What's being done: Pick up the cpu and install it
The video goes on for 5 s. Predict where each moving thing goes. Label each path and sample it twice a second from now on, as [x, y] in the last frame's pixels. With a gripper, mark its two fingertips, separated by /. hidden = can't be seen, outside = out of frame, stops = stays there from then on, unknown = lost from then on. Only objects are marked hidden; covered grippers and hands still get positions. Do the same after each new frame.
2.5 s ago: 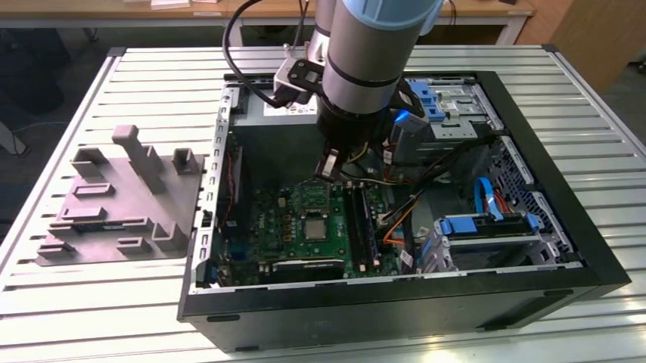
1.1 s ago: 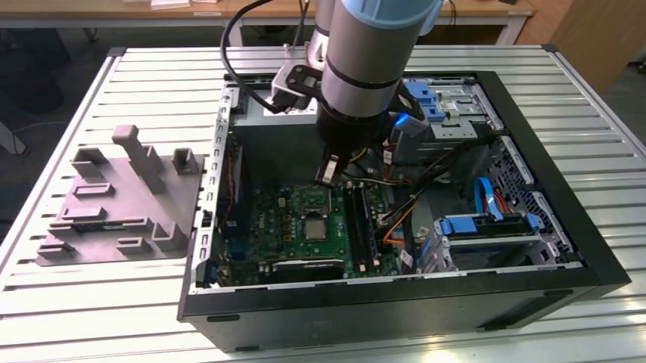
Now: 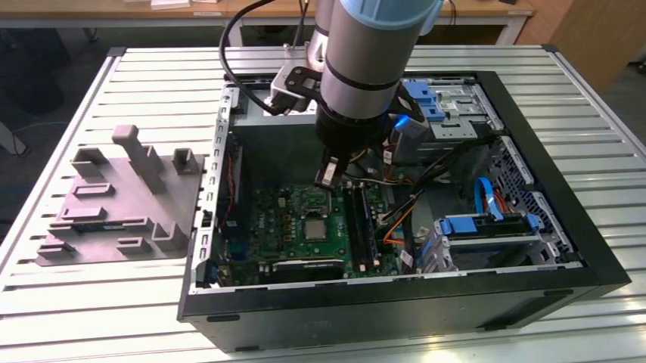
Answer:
metal CPU socket load plate: [314, 200] [314, 201] [314, 204] [314, 211] [314, 218] [315, 224] [315, 231] stops
gripper: [333, 185]/[332, 186] [333, 187]/[333, 187] [333, 189]/[333, 189] [333, 190]/[333, 190] [333, 192]/[333, 192] [334, 195]/[333, 195] [334, 198]/[334, 198] [334, 202]/[334, 202] [332, 206]/[332, 206] stops

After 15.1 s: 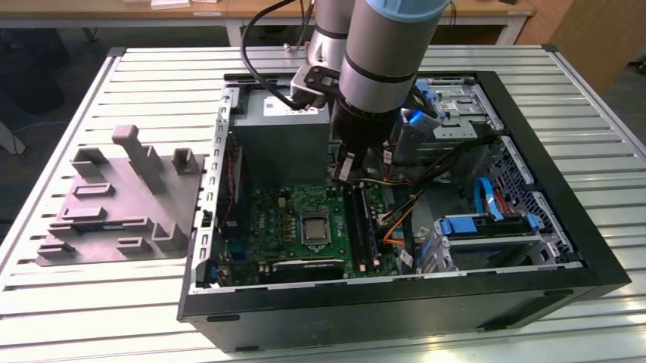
gripper: [346, 185]/[346, 185] [343, 185]/[343, 185] [342, 185]/[342, 185] [341, 187]/[341, 187] [341, 190]/[340, 190] [341, 190]/[341, 190] [341, 190]/[341, 190] [340, 191]/[340, 191] [340, 192]/[340, 192] stops

